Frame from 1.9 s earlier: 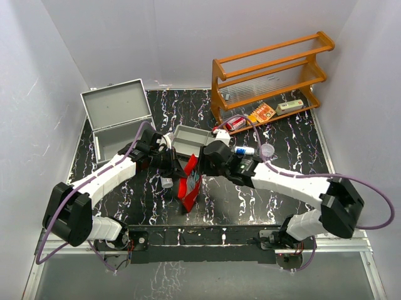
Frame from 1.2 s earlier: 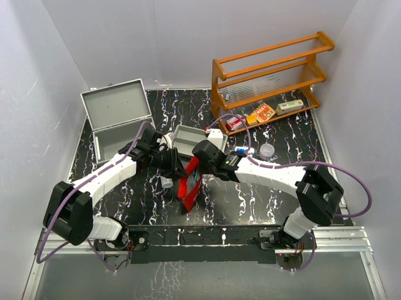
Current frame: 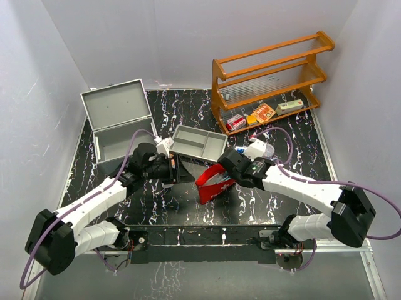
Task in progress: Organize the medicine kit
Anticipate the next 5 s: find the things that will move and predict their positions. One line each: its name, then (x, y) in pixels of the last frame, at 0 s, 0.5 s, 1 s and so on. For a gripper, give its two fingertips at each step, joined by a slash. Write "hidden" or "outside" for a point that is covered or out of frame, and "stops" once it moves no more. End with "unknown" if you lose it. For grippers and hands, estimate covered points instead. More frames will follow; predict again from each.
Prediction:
robot's left gripper: (187, 180)/(195, 179) (196, 179)/(201, 179) (199, 180)/(200, 181) stops
robot's right gripper: (235, 171)/(237, 172) (236, 169)/(238, 170) (236, 169)/(238, 170) (228, 166)/(239, 169) (201, 189)/(210, 185) (198, 191)/(206, 189) (197, 189)/(202, 188) stops

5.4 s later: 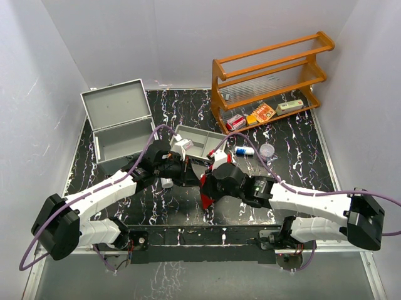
red first aid pouch: (216, 181) (214, 184) (212, 184) (211, 184) (212, 184) (213, 182) (211, 175) (210, 175) (207, 175) (204, 174) (203, 174)
robot's left gripper: (200, 183)/(201, 183) (199, 186)/(199, 187) (198, 187)/(198, 188) (198, 187)/(198, 187) (197, 186)/(200, 187) (198, 186)/(198, 186) (199, 182)/(199, 183) (195, 184)/(199, 186) (185, 184)/(192, 183) (190, 184)/(196, 184) (191, 179)/(192, 179)
robot's right gripper: (201, 189)/(203, 188) (199, 194)/(201, 192) (197, 194)/(201, 192) (198, 193)/(200, 192) (199, 192)/(201, 191) (200, 191)/(201, 190) (204, 182)/(206, 182) (201, 184)/(203, 183) (196, 180)/(198, 180) (192, 177)/(193, 177) (190, 175)/(191, 176)

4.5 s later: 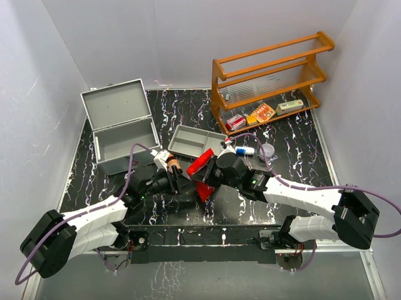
robot's left gripper: (190, 183)/(197, 184) (191, 179)/(192, 179) (190, 181)/(190, 181) (189, 184)/(190, 184) (190, 182)/(190, 183) (190, 184)/(190, 184) (189, 182)/(192, 183) (185, 173)/(190, 176) (187, 174)/(190, 174) (190, 173)/(191, 173) (190, 176)/(191, 176)
robot's right gripper: (191, 176)/(193, 177) (190, 175)/(191, 176) (194, 172)/(195, 172) (197, 172)/(199, 172) (191, 181)/(198, 178) (190, 177)/(192, 176) (191, 177)/(193, 176) (191, 178)/(193, 177) (192, 181)/(194, 180) (199, 175)/(200, 174) (213, 170)/(215, 169)

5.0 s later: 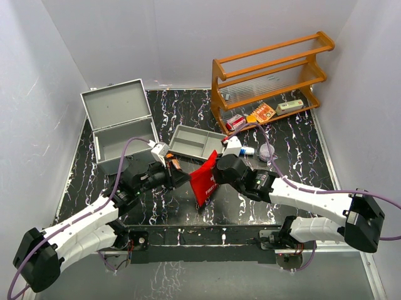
red first aid pouch: (206, 178) (204, 177) (198, 181) (200, 183) (200, 186) (197, 185) (196, 178) (200, 176) (201, 171) (200, 156) (205, 149)
robot's left gripper: (191, 176)/(191, 176) (187, 176)/(194, 178) (191, 181)/(198, 183) (196, 183)/(197, 183) (195, 186)/(195, 186) (193, 184)/(194, 185) (190, 178)/(190, 179) (190, 177)/(190, 178) (183, 156)/(193, 171) (186, 151)/(191, 160) (189, 150)/(192, 161)
robot's right gripper: (213, 170)/(214, 170) (208, 174)/(210, 173) (203, 178)/(204, 177) (207, 173)/(209, 172) (218, 166)/(220, 165) (215, 164)/(220, 162) (206, 163)/(219, 148) (209, 179)/(210, 171) (209, 174)/(210, 170) (210, 157)/(211, 153) (218, 145)/(220, 142)

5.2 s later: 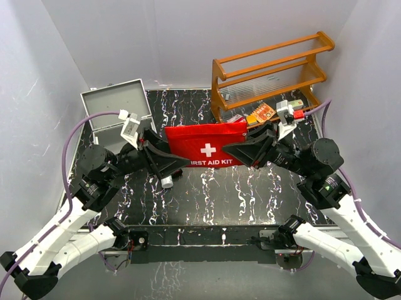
red first aid pouch: (207, 146) (207, 137) (179, 123) (134, 122) (129, 132) (131, 140) (130, 144) stops
robot's left gripper: (189, 149)/(191, 158) (194, 144)/(194, 145) (168, 126)/(169, 125) (124, 125)/(125, 124) (124, 137)/(125, 136) (125, 142)/(126, 142) (107, 143)/(116, 137) (105, 131)/(118, 123) (122, 127)/(139, 120) (124, 132)/(140, 125) (125, 132)/(142, 125)
robot's right gripper: (222, 144)/(223, 141) (226, 145)/(233, 135) (230, 140)/(247, 140) (221, 158)/(239, 159) (222, 157)/(242, 159) (221, 155)/(240, 156) (220, 153)/(240, 153) (214, 149)/(233, 148) (183, 163)/(200, 158) (169, 167)/(184, 162) (173, 172)/(185, 168)

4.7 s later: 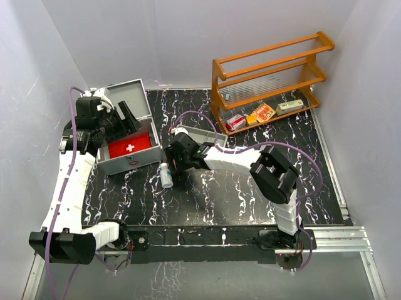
brown bottle with orange cap: (174, 164) (173, 164) (177, 146) (186, 137) (191, 134) (192, 136) stops
robot's left gripper: (125, 132)/(141, 125) (127, 130)/(143, 123) (130, 122)/(146, 114) (137, 116)/(152, 107) (139, 115)/(153, 106) (138, 114)/(153, 105) (130, 126)/(146, 116) (122, 130)/(138, 121) (122, 133)/(138, 124) stops
robot's right gripper: (170, 169)/(183, 165) (175, 171)/(184, 167) (181, 155)/(190, 150) (196, 139)/(203, 133) (198, 139)/(204, 133) (198, 137)/(210, 129) (184, 140)/(199, 136) (163, 172)/(181, 167) (163, 182)/(179, 179) (163, 182)/(176, 179) (167, 178)/(175, 175)

